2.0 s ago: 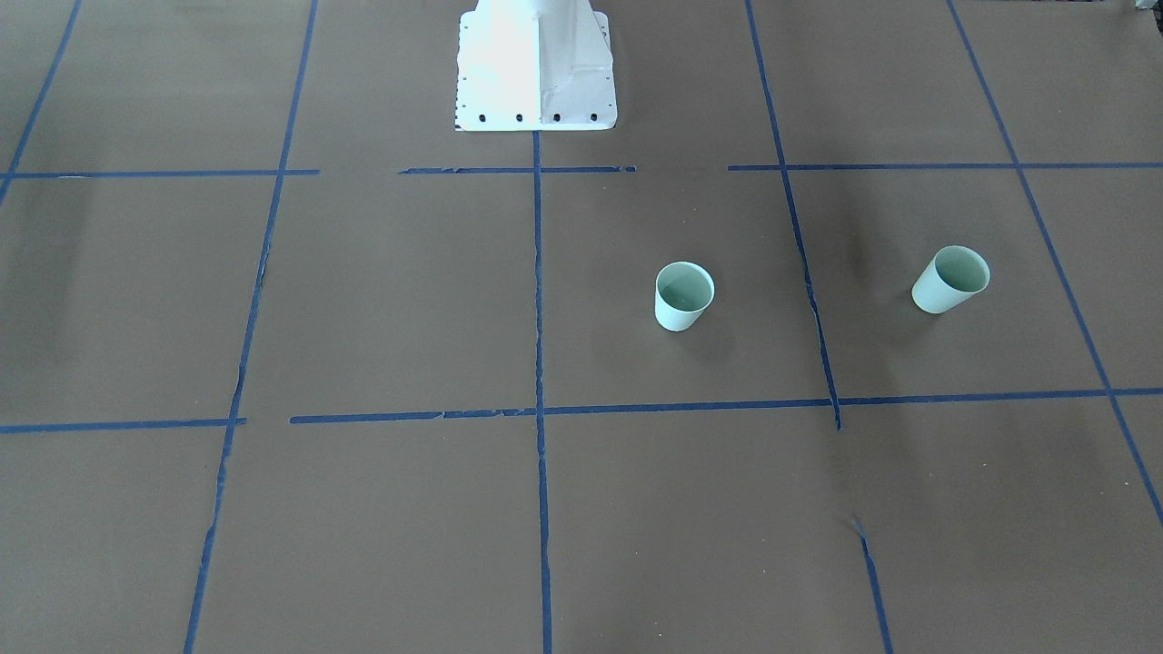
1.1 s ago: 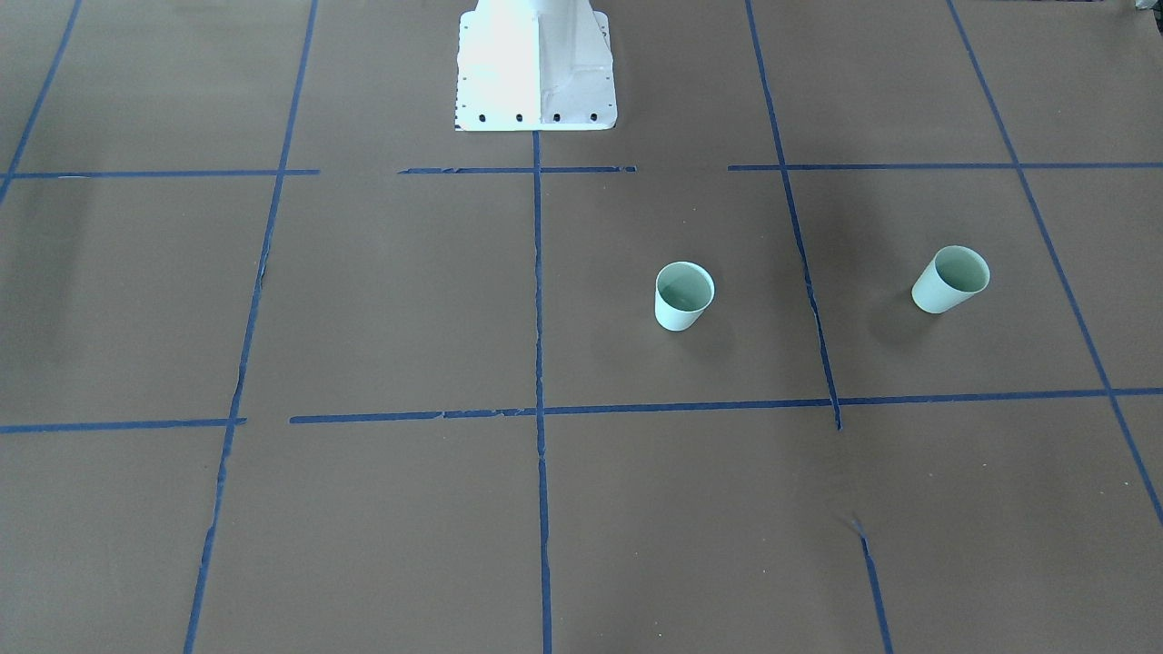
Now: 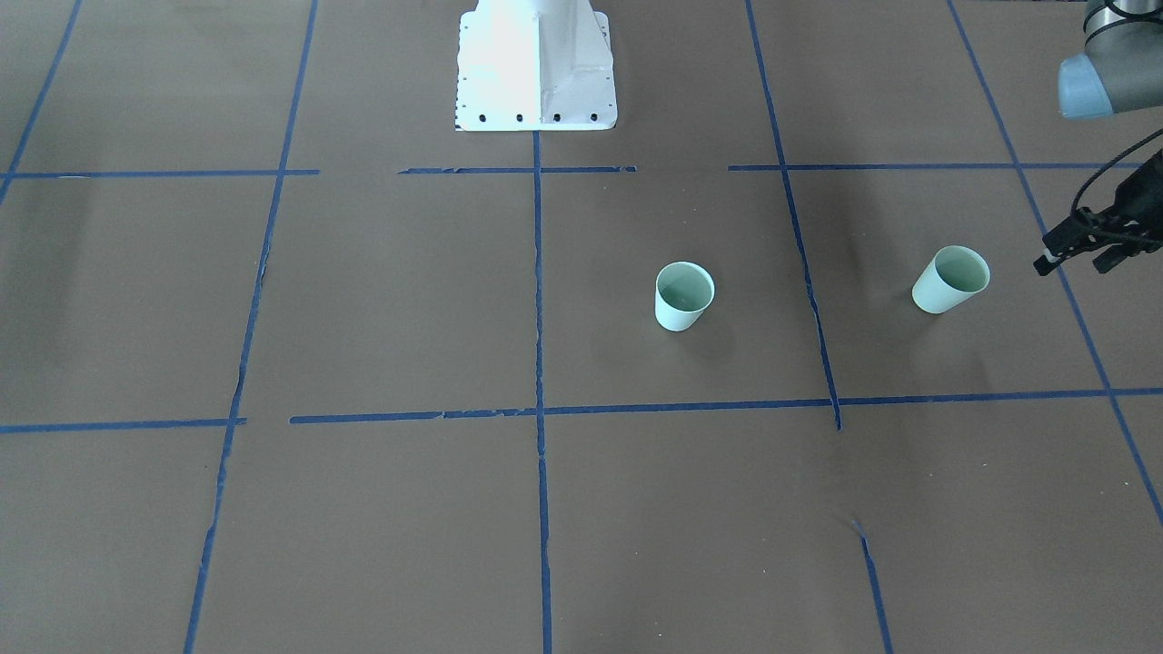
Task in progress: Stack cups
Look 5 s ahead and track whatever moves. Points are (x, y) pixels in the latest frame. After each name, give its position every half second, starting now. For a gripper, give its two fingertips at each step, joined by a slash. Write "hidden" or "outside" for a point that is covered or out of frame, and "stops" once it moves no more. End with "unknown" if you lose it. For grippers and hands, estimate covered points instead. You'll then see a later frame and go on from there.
mint green cup: (950, 280) (950, 280) (950, 276) (947, 265) (945, 255) (951, 219) (891, 225) (801, 242) (724, 257) (711, 263) (699, 270)
robot's left gripper: (1094, 270)/(1039, 271) (1027, 272)/(974, 274) (997, 273)/(946, 274) (970, 281)/(953, 281) (961, 261)/(959, 261) (975, 218)/(973, 218) (903, 215)/(901, 215) (769, 229)/(767, 230) (743, 257)/(741, 258) (725, 263)/(723, 263) (720, 269)/(718, 269)

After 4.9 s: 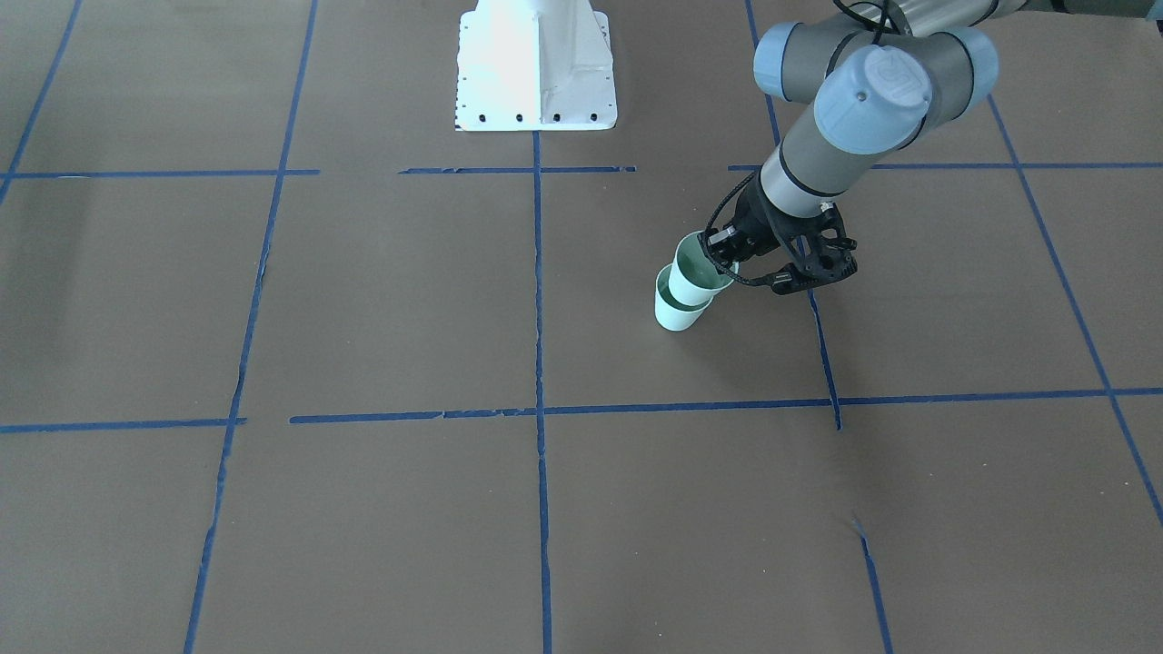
mint green cup: (701, 267) (693, 279) (685, 289) stops
robot's left gripper: (721, 268)/(719, 268) (719, 271)/(717, 272) (744, 263)/(699, 270) (848, 266)/(783, 275) (1049, 291)/(970, 288) outside outside outside stops

